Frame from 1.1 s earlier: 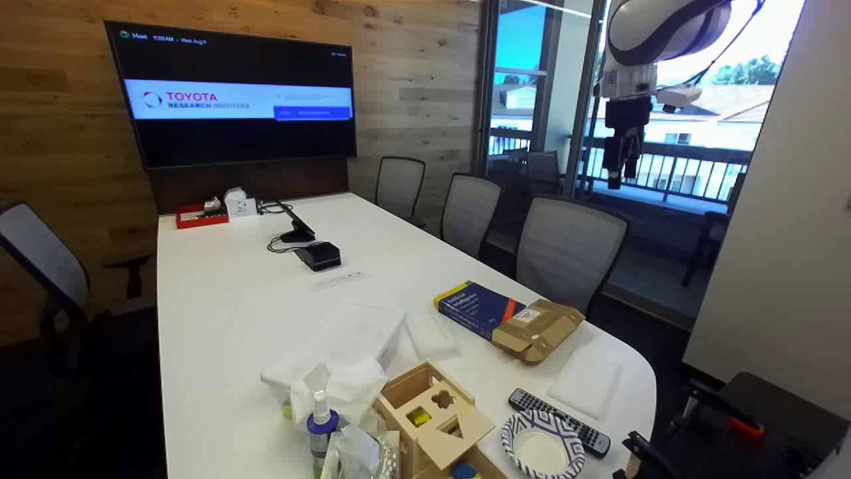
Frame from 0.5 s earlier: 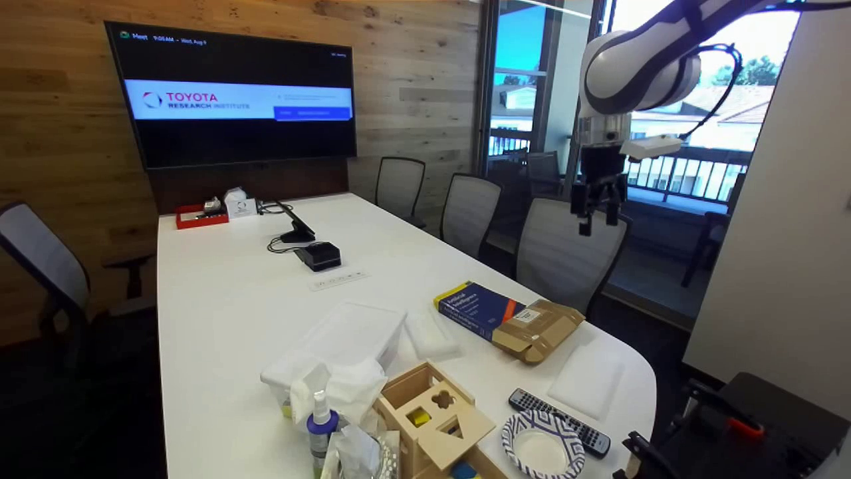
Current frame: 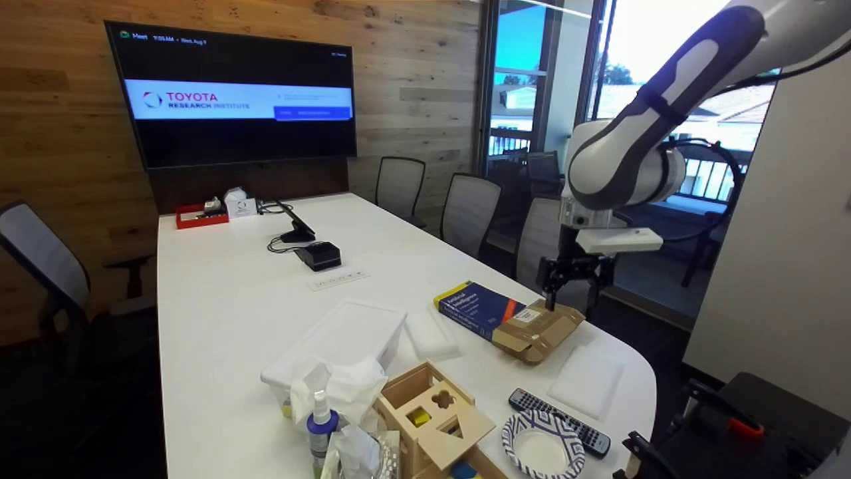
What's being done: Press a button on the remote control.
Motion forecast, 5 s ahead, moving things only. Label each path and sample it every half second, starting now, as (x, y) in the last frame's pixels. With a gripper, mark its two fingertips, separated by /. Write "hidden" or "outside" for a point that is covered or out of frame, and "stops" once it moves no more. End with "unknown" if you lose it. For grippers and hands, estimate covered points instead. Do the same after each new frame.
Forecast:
gripper: (589, 305)/(551, 309) (584, 365)/(557, 362) (574, 388)/(572, 388) (569, 399)/(569, 399) (565, 406)/(565, 406) (563, 412)/(563, 412) stops

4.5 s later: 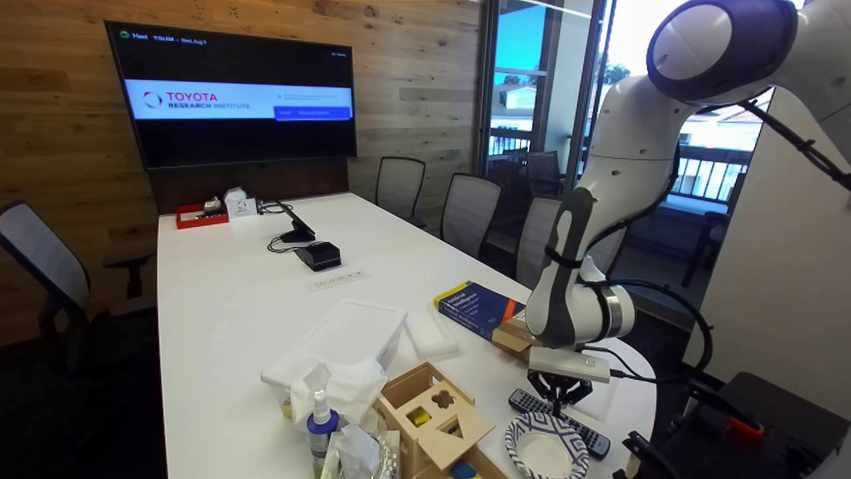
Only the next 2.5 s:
gripper: (557, 414)/(556, 414) (557, 414)/(556, 414) (557, 412)/(557, 412) (562, 377)/(560, 377) (559, 328)/(536, 329) (568, 298)/(536, 305)

